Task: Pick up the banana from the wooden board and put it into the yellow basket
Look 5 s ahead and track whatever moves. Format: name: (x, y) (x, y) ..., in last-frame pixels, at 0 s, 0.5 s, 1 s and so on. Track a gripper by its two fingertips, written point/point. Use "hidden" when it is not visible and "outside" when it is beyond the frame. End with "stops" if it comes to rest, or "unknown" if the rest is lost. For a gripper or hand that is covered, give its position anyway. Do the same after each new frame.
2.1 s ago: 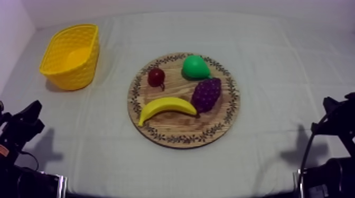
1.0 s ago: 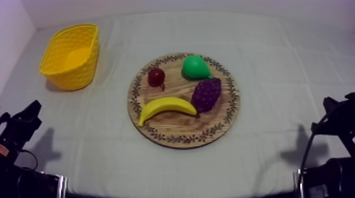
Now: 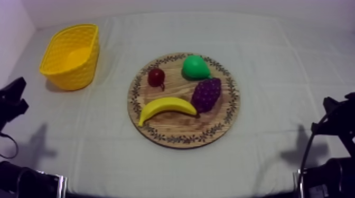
yellow banana: (167, 107) (167, 107) (167, 107) (167, 107) (167, 107) (167, 107) (167, 107) (167, 107) (168, 107) (166, 97) (143, 58)
robot's left gripper: (24, 81)/(24, 81) (29, 21)/(29, 21) outside (135, 45)/(135, 46) (132, 69)/(137, 81) (128, 76)/(141, 101) (137, 86)/(149, 108) (156, 92)/(166, 112) (161, 98)/(169, 114) (163, 95)/(170, 106) (135, 47)/(143, 57)

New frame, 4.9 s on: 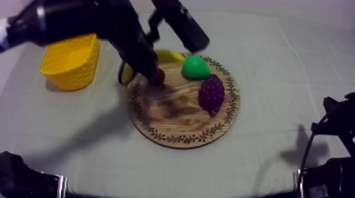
yellow banana: (150, 61) (114, 45) (77, 29) (73, 53) (74, 59) stops
robot's left gripper: (142, 62)/(150, 73) (93, 5)/(102, 13) (62, 23)/(71, 28) (66, 50)/(76, 52) (69, 53)/(79, 55) (68, 53)/(81, 55) (74, 48)/(75, 48) (48, 68)/(48, 68) (40, 101)/(40, 101) (39, 107)/(39, 107) (40, 105)/(40, 105)

